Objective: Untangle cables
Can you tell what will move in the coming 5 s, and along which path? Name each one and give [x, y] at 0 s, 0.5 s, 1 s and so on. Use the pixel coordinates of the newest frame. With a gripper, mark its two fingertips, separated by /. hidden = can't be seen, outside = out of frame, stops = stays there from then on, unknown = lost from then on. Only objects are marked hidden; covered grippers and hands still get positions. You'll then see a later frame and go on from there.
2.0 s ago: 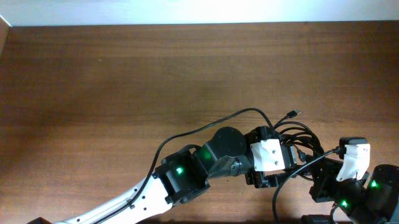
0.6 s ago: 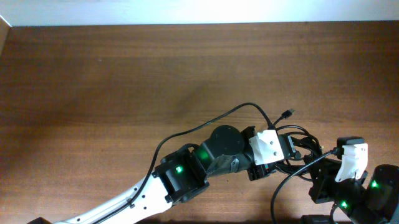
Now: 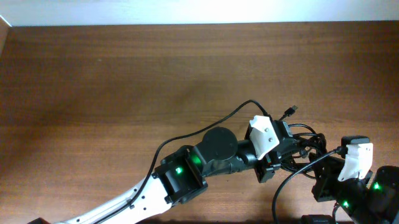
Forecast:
tangled black cable bundle: [300, 149] [301, 148] [302, 147] [303, 147] [304, 147] [306, 147] [301, 148] [307, 147] [307, 145] stops
robot's left gripper: [303, 146]/[303, 146] [288, 143]/[288, 143] [263, 133]/[264, 136] [283, 144]/[288, 171] [295, 147]/[299, 171] [298, 147]/[301, 162] [301, 154]/[301, 154] [301, 159]/[301, 159] [287, 137]/[297, 166] [289, 133]/[300, 163] [295, 141]/[301, 160]
robot's right gripper: [314, 154]/[314, 154] [312, 154]/[313, 154] [322, 155]/[323, 155] [322, 155]/[322, 155] [322, 155]/[322, 155] [323, 155]/[323, 155] [313, 156]/[314, 156] [322, 155]/[322, 155] [327, 154]/[329, 154] [323, 154]/[325, 154] [315, 154]/[317, 154]

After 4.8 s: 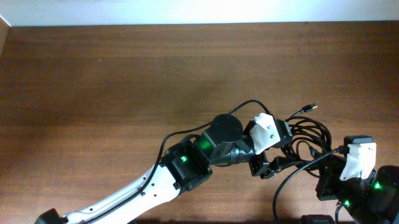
robot's left gripper: [290, 134]/[300, 162] [298, 150]/[298, 150] [298, 151]/[298, 151] [272, 125]/[272, 125] [252, 94]/[254, 98] [243, 98]/[249, 109] [261, 133]/[265, 158] [277, 139]/[280, 156] [262, 129]/[276, 149] [267, 130]/[281, 149] [276, 133]/[279, 137]
robot's right gripper: [318, 154]/[319, 154] [314, 154]/[316, 154] [325, 152]/[325, 152] [319, 151]/[319, 151] [326, 154]/[327, 154] [332, 154]/[333, 154] stops

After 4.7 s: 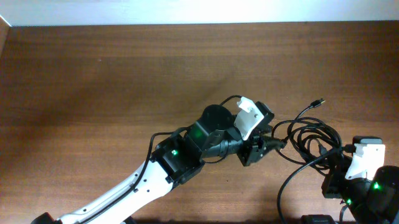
tangled black cable bundle: [310, 141] [305, 140] [300, 139] [298, 139] [301, 142] [303, 143] [300, 142] [300, 141] [301, 139] [301, 139] [297, 142]
robot's left gripper: [272, 130]/[281, 142] [283, 134]/[283, 134] [275, 115]/[275, 115] [260, 105]/[260, 105] [239, 94]/[244, 104] [246, 103]/[254, 141] [267, 126]/[271, 170] [287, 144]/[286, 187] [286, 135]/[291, 173] [284, 127]/[292, 167] [288, 139]/[290, 152]
robot's right gripper: [332, 154]/[332, 154] [330, 154]/[330, 154] [325, 152]/[325, 152] [319, 151]/[319, 151] [324, 154]/[324, 154] [327, 154]/[327, 154] [322, 152]/[323, 152] [318, 152]/[319, 152] [319, 152]/[319, 152] [315, 151]/[315, 151] [309, 152]/[309, 152]

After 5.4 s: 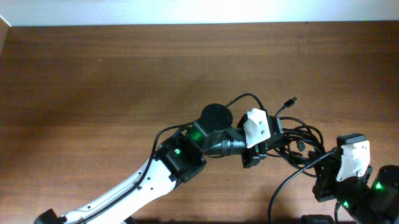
tangled black cable bundle: [297, 143] [300, 142] [297, 145] [297, 144] [287, 150] [279, 155] [276, 156] [271, 156] [266, 156] [266, 151] [267, 146]
robot's left gripper: [290, 141]/[290, 141] [301, 145]/[301, 145] [284, 144]/[284, 144] [269, 159]/[253, 187] [261, 144]/[237, 186] [245, 102]/[257, 122] [215, 101]/[233, 136] [218, 107]/[232, 148] [233, 115]/[241, 158] [249, 128]/[260, 166] [259, 145]/[259, 146]
robot's right gripper: [313, 152]/[313, 152] [317, 151]/[317, 151] [314, 151]/[314, 151] [316, 153]/[317, 153] [307, 155]/[307, 155] [300, 157]/[300, 157] [290, 158]/[290, 158] [283, 157]/[283, 157] [282, 157]/[282, 156] [289, 143]/[289, 143] [289, 141]/[289, 141]

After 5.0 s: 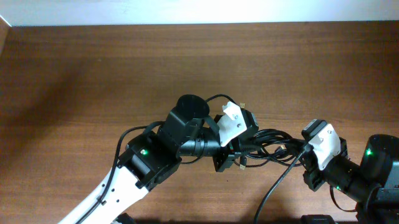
tangled black cable bundle: [267, 146] [256, 126] [251, 121] [259, 123] [264, 121] [266, 128] [260, 123] [240, 111] [240, 111] [244, 102] [251, 106]
robot's left gripper: [259, 145]/[259, 146] [243, 127]/[244, 128] [237, 123]/[238, 124] [247, 124]/[247, 125] [249, 120]/[250, 121] [259, 129]/[260, 130] [247, 123]/[248, 124] [216, 106]/[217, 107] [214, 103]/[215, 103] [219, 91]/[220, 92] [234, 103]/[235, 104]
robot's right gripper: [289, 141]/[289, 141] [273, 156]/[302, 131] [273, 138]/[299, 129] [269, 140]/[286, 132] [284, 135]/[306, 139] [294, 131]/[304, 133] [297, 133]/[297, 133] [280, 136]/[280, 136] [266, 153]/[266, 153] [269, 156]/[272, 154] [269, 153]/[290, 147]

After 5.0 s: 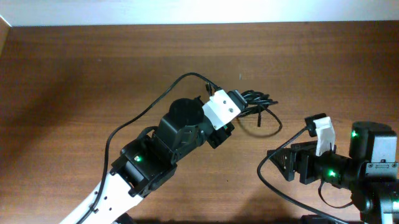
tangled black cable bundle: [251, 106] [248, 124] [246, 142] [247, 154] [255, 162] [255, 161] [256, 161] [257, 161] [257, 160] [254, 159] [254, 163]
robot's left gripper: [234, 103]/[235, 104] [239, 117]/[240, 117] [230, 136]/[231, 137] [240, 145]/[241, 146] [250, 153]/[250, 155] [253, 169]/[253, 170] [252, 164]/[252, 166] [253, 167]/[252, 169] [253, 173]/[253, 175] [249, 156]/[249, 157] [249, 164]/[249, 165]
robot's right gripper: [269, 153]/[290, 147] [272, 145]/[295, 140] [282, 135]/[308, 129] [270, 156]/[290, 138] [267, 161]/[284, 140] [274, 141]/[296, 126] [270, 154]/[290, 135] [267, 156]/[281, 133] [269, 143]/[285, 122] [275, 152]/[295, 137] [276, 151]/[295, 130]

